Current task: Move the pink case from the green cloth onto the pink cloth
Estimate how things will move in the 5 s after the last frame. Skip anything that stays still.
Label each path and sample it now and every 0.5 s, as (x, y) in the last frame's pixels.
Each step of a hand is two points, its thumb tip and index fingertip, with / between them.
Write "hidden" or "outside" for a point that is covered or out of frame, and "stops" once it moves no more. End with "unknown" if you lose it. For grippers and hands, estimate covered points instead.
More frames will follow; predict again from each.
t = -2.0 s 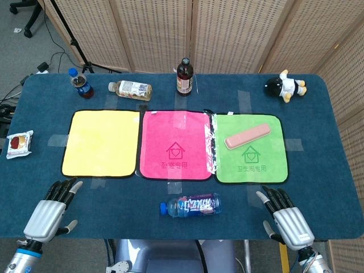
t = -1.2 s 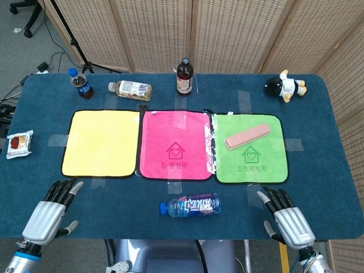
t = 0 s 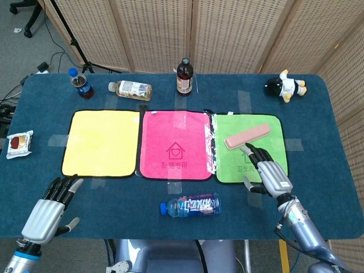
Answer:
pink case: (247, 136) (247, 136) (247, 136) (247, 136) (247, 136) (245, 138) (235, 142) (224, 148) (213, 155) (203, 160) (200, 160)
left robot hand: (78, 218)/(82, 180) (78, 216)/(82, 177) (80, 216)/(85, 177) (84, 218)/(89, 180) (85, 219)/(91, 181) stops
right robot hand: (245, 177)/(241, 147) (234, 148)/(233, 123) (246, 130)/(248, 110) (257, 134)/(260, 115) (258, 137)/(261, 119) (255, 140)/(257, 122) (246, 144)/(247, 126) (236, 150)/(235, 131) (224, 156)/(224, 136) (217, 161)/(216, 141) (220, 163)/(218, 141)

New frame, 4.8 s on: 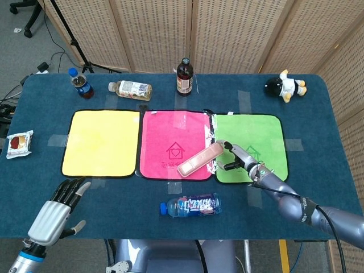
left robot hand: (85, 221)/(90, 183) (86, 222)/(92, 184) (88, 224)/(94, 186) (89, 226)/(95, 187) (89, 226)/(96, 188) (90, 227)/(97, 189) (91, 229)/(98, 190) (91, 229)/(99, 190) (91, 229)/(100, 191) stops
right robot hand: (218, 162)/(217, 141) (222, 164)/(221, 142) (221, 174)/(219, 151) (215, 183)/(212, 159) (206, 187)/(202, 163) (197, 186)/(192, 163) (187, 186)/(181, 164) (185, 184)/(179, 161) (199, 177)/(194, 153) (216, 173)/(213, 150) (211, 177)/(208, 155)

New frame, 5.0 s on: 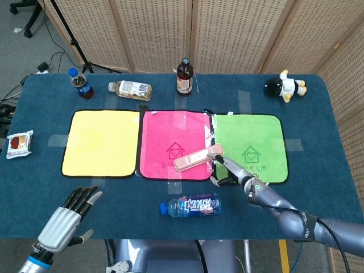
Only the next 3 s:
pink case: (198, 158) (192, 156) (185, 155) (181, 155) stops
left robot hand: (93, 231)/(102, 192) (93, 231)/(102, 192) (93, 231)/(102, 193) (93, 231)/(102, 192) (91, 229)/(99, 191) (88, 226)/(95, 187) (86, 224)/(92, 186)
right robot hand: (211, 177)/(208, 155) (199, 179)/(195, 157) (187, 181)/(182, 159) (176, 185)/(169, 163) (176, 186)/(169, 162) (198, 198)/(189, 171) (236, 216)/(226, 187)

